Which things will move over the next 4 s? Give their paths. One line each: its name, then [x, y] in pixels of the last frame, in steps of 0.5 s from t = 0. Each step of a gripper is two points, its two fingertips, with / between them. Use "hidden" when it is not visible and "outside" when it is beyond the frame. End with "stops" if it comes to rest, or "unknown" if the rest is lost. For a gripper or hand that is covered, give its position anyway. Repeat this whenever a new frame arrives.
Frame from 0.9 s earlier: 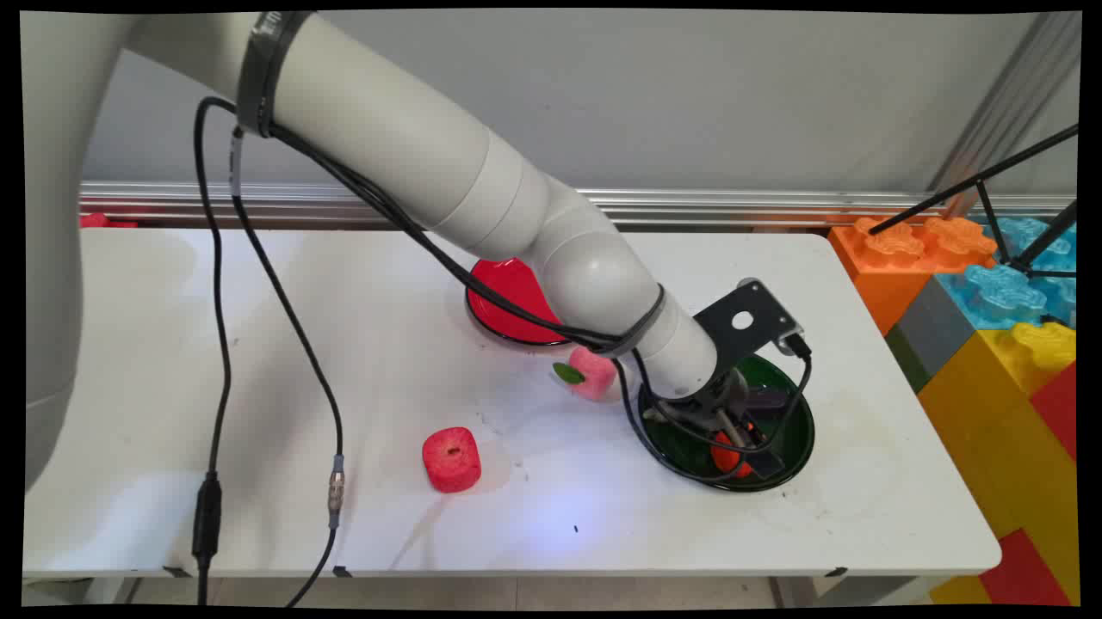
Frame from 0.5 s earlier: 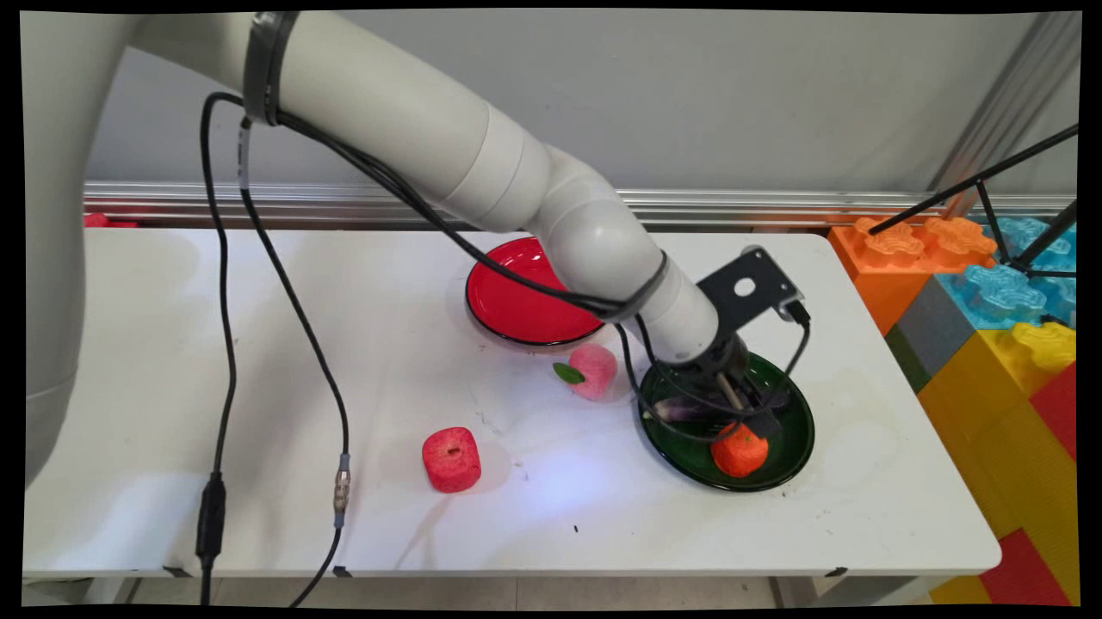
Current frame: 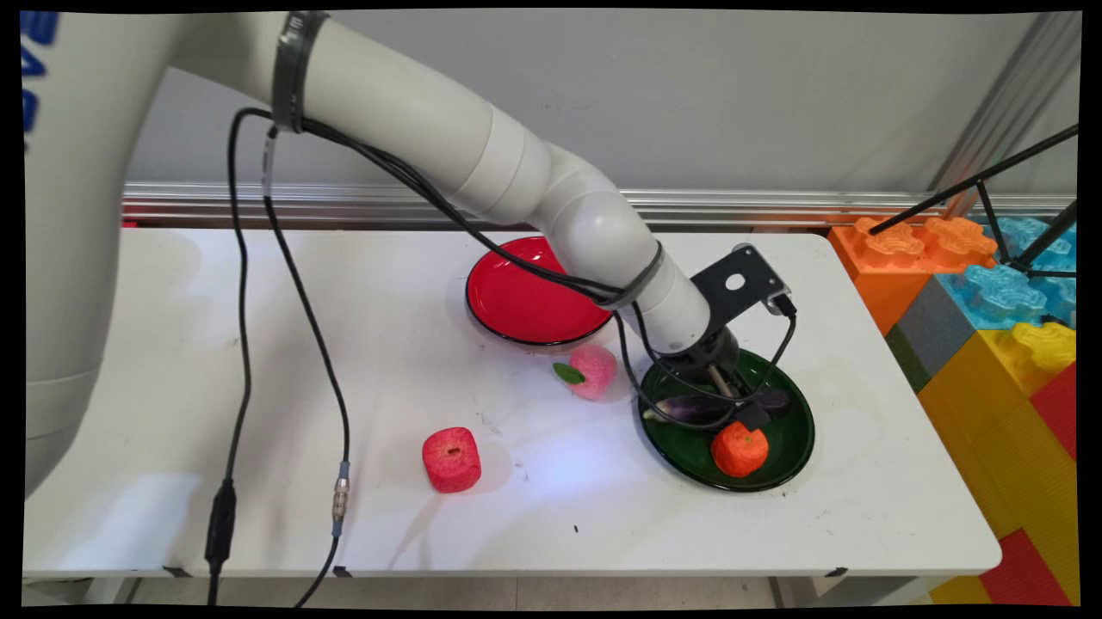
purple eggplant: [718, 406] [718, 406] [723, 399] [720, 377] [680, 358] [578, 356] [510, 374] [477, 390] [467, 397]
robot gripper: [758, 425]/[746, 389] [761, 417]/[749, 390] [760, 404]/[750, 382] [756, 382]/[747, 362] [711, 368]/[706, 347] [602, 370]/[605, 350] [530, 389]/[539, 369] [495, 402]/[515, 374] [484, 407]/[513, 370]

